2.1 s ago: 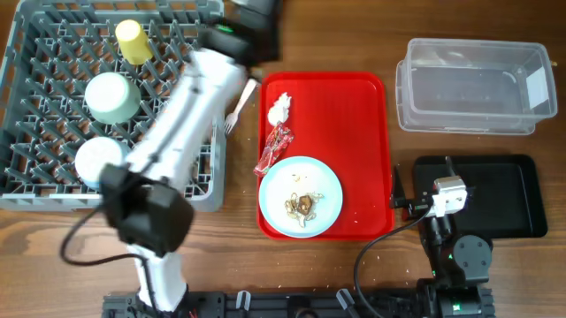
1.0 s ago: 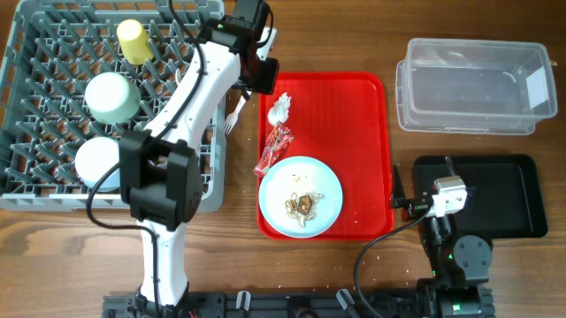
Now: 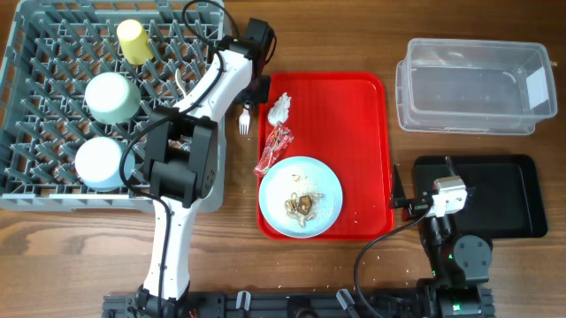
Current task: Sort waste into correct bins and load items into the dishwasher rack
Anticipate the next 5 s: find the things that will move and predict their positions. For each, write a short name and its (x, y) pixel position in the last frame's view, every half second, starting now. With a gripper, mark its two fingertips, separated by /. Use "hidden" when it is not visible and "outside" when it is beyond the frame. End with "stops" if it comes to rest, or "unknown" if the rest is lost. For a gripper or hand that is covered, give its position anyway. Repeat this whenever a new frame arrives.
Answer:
white plastic fork: (247, 105) (256, 105) (256, 105) (257, 105) (257, 109) (246, 103) (202, 65) (193, 78) stops
crumpled white napkin: (279, 109) (279, 109) (279, 109) (284, 109) (291, 108) stops
robot's left gripper: (247, 100)/(250, 101) (259, 81)/(259, 81) (256, 92)/(265, 92) (261, 105)/(262, 105) (252, 110)/(266, 109) (259, 116)/(259, 116) (193, 59)/(193, 59) (169, 69)/(206, 67) (88, 135)/(122, 97) (67, 146)/(96, 102) (67, 146)/(96, 102)
robot's right gripper: (397, 166)/(448, 157) (397, 166)/(448, 157) (397, 166)/(448, 157) (397, 166)/(448, 157) (397, 166)/(448, 157) (397, 166)/(448, 157) (397, 166)/(448, 157) (397, 165)/(448, 157) (397, 165)/(448, 157) (406, 147)/(428, 128) (265, 125)/(299, 126)

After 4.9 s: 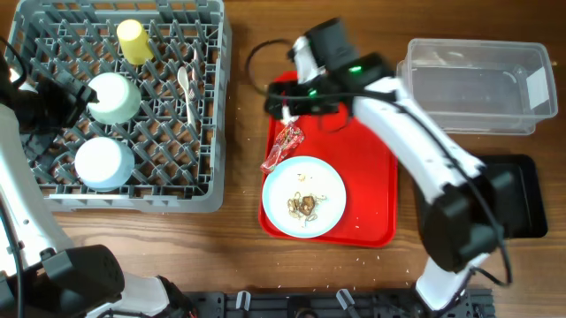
red wrapper: (282, 148) (279, 148) (459, 73) (453, 94) (453, 94) (462, 94) (470, 93) stops
crumpled white napkin: (291, 108) (289, 108) (288, 109) (288, 109) hidden (434, 83) (439, 95) stops
light blue plate: (304, 197) (302, 197) (302, 197) (302, 197) (302, 197) (302, 197) (307, 195) (319, 190) (365, 168) (419, 154) (474, 166)
rice and food scraps: (305, 204) (304, 204) (304, 204) (304, 204) (304, 204) (304, 204) (309, 202) (320, 197) (367, 174) (420, 163) (470, 185)
robot's right gripper: (267, 109)/(305, 106) (276, 143)/(291, 148) (467, 36)/(488, 63) (288, 82)/(328, 92) (342, 77)/(343, 77) (382, 77)/(423, 98) (262, 227)/(279, 217) (275, 217)/(276, 217) (329, 169)/(330, 169) (399, 131)/(399, 131) (476, 122)/(476, 123)

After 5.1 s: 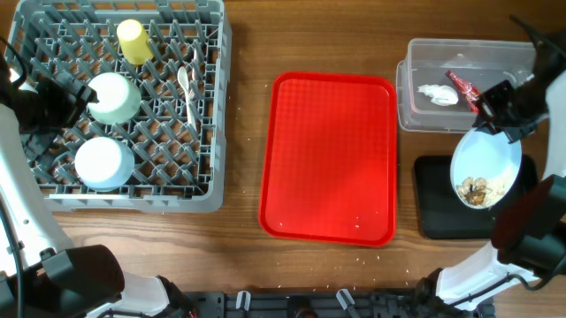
light blue plate: (486, 168) (493, 167) (495, 166) (497, 151) (495, 128) (203, 48) (198, 88) stops
rice and food scraps: (480, 190) (491, 200) stops
robot's right gripper: (481, 126)/(481, 126) (505, 128)/(505, 128) (508, 127)/(508, 128) (509, 117)/(509, 117) (515, 92)/(515, 92) (202, 36)/(202, 36) (201, 51)/(225, 69) (331, 74)/(331, 75) (275, 128)/(275, 128) (271, 114)/(272, 114) (347, 185)/(397, 184)

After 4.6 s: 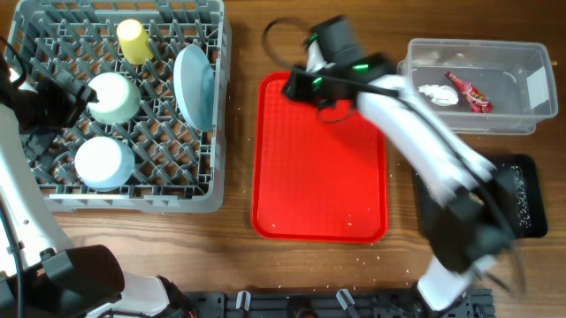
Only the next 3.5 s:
robot's left gripper: (67, 146)/(96, 102) (67, 146)/(96, 102) (67, 146)/(96, 102) (67, 146)/(96, 102) (67, 146)/(96, 102) (108, 130)/(143, 97) (145, 172)/(183, 164) (143, 171)/(187, 167)
robot's right gripper: (285, 88)/(300, 92) (351, 188)/(401, 188) (348, 167)/(388, 151) (398, 164)/(443, 159) (405, 163)/(457, 158) stops

